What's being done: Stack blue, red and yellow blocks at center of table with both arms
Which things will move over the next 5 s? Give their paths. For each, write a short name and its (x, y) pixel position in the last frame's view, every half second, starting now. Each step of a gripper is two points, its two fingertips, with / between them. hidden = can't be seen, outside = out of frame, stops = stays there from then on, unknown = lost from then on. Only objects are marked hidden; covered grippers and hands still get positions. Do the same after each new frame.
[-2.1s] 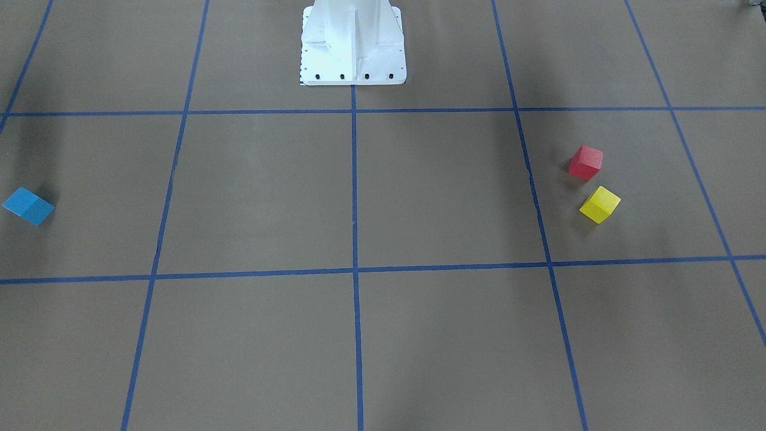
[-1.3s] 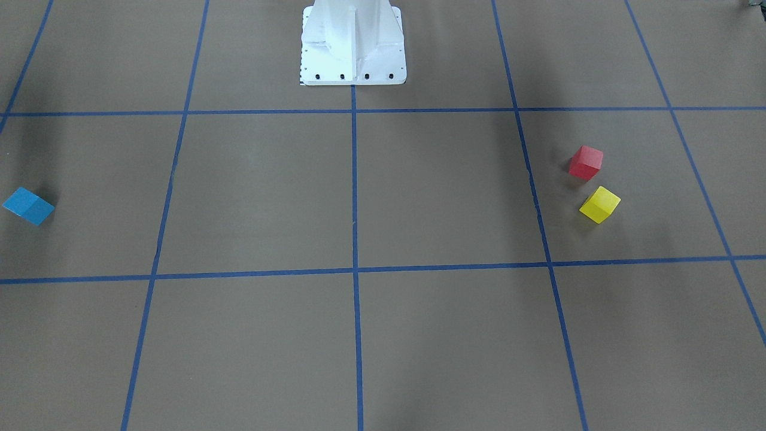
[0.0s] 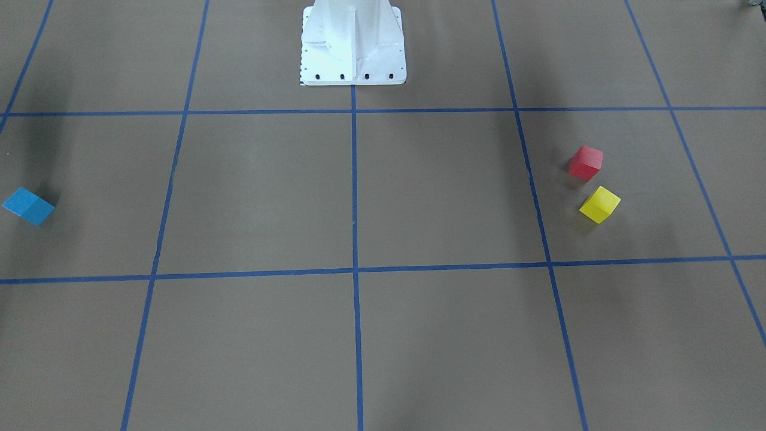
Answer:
blue block: (29, 206) (29, 206) (29, 206) (30, 207) (108, 209) (207, 211) (306, 213) (339, 218) (348, 221) (352, 223) (354, 224)
robot's right gripper: outside (18, 210)/outside (41, 215)/(4, 204) (48, 214)/(14, 204) (56, 217)/(34, 210) (167, 216)/(141, 211) (316, 215)/(290, 213) (357, 224)/(331, 223) (360, 228)/(336, 227) (366, 229)/(342, 229) (369, 230)/(344, 229)

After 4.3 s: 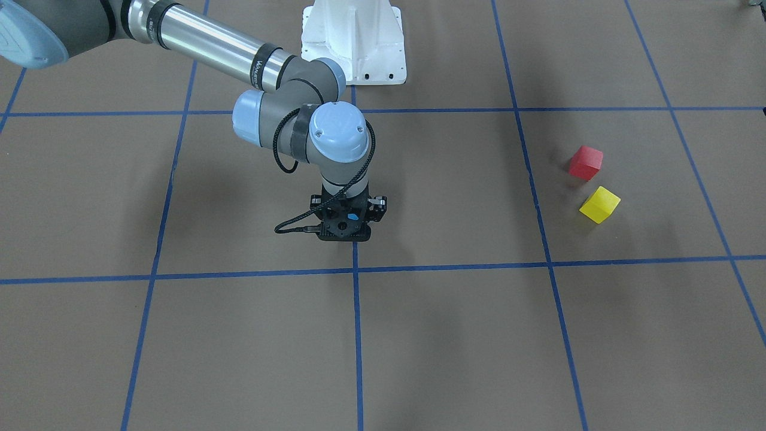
robot's left gripper: outside outside outside outside/(762, 117) (718, 151)/(682, 146) (649, 163)/(609, 152) (607, 164)/(569, 151) (609, 167)/(571, 155) (606, 168)/(569, 156) (604, 170)/(569, 158) (582, 165)/(562, 158)
robot's right gripper: (364, 229)/(340, 229) (366, 230)/(342, 229) (376, 229)/(339, 228) (380, 226)/(335, 227) (300, 203)/(254, 205) (225, 202)/(179, 201) (198, 203)/(152, 204) stops

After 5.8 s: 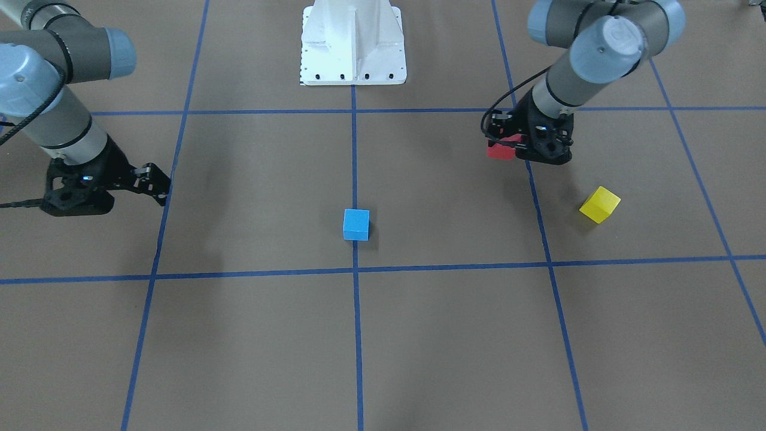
red block: (505, 145) (412, 181) (356, 204) (356, 208) (356, 212) stops
robot's left gripper: (465, 155)/(440, 152) (387, 188)/(361, 187) (366, 212)/(340, 211) (368, 215)/(342, 214) (369, 217)/(343, 216) (367, 225)/(341, 224) (367, 225)/(342, 224) stops
robot's right gripper: (117, 205)/(66, 209) (32, 201)/outside (18, 197)/outside stops

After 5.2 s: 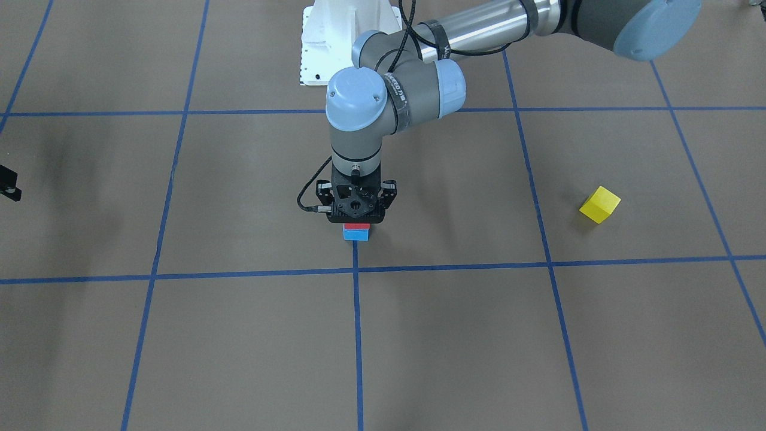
robot's left gripper: (370, 219)/(344, 218) (368, 217)/(343, 217) (368, 217)/(343, 216) (368, 217)/(342, 216) (367, 218)/(342, 217) (372, 218)/(340, 217) (375, 214)/(330, 212) (414, 189)/(368, 185) (520, 179)/(476, 173) (609, 199)/(568, 183) (616, 205)/(577, 184)

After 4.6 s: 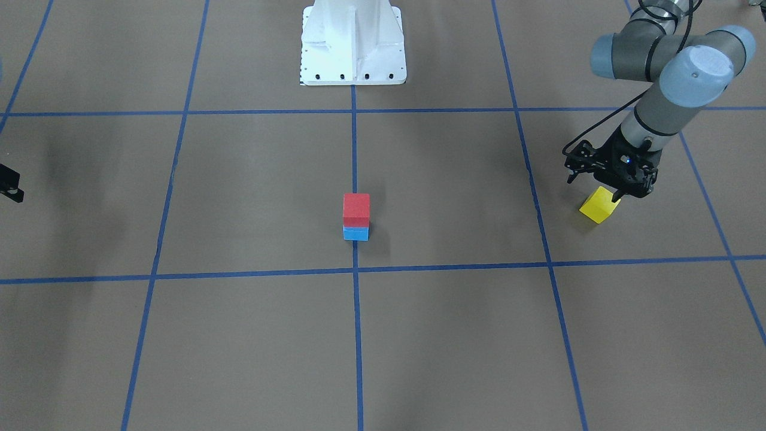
yellow block: (600, 205) (600, 205) (600, 205) (600, 205) (582, 204) (511, 200) (406, 191) (379, 190) (366, 191) (358, 193) (357, 196)
robot's left gripper: (612, 200)/(571, 183) (616, 205)/(578, 185) (620, 209)/(582, 188) (620, 216)/(583, 195) (607, 215)/(584, 204) (534, 210)/(508, 202) (418, 195)/(390, 191) (373, 201)/(345, 199) stops

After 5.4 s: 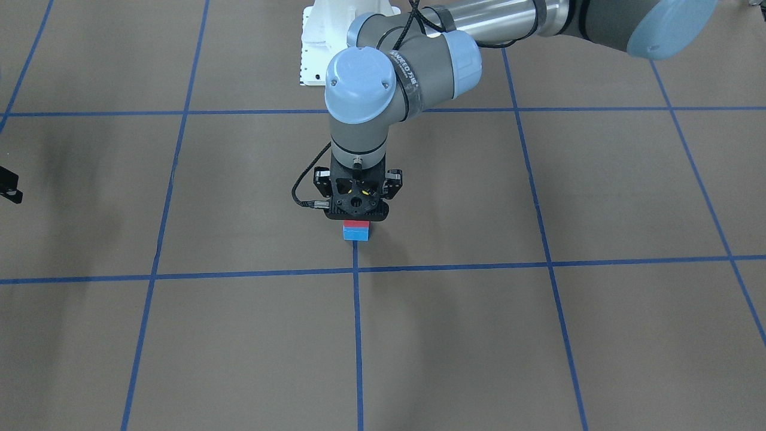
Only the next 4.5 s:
robot's left gripper: (372, 206)/(344, 205) (372, 207)/(344, 206) (371, 207)/(343, 208) (371, 208)/(343, 208) (371, 207)/(341, 207) (381, 199)/(332, 198) (476, 162)/(428, 156) (639, 166)/(590, 153) (755, 180)/(710, 163) outside/(747, 166)
robot's right gripper: (18, 199)/outside (18, 199)/outside (18, 199)/outside (19, 200)/outside (19, 201)/outside (19, 203)/outside (19, 204)/outside (6, 205)/outside outside outside

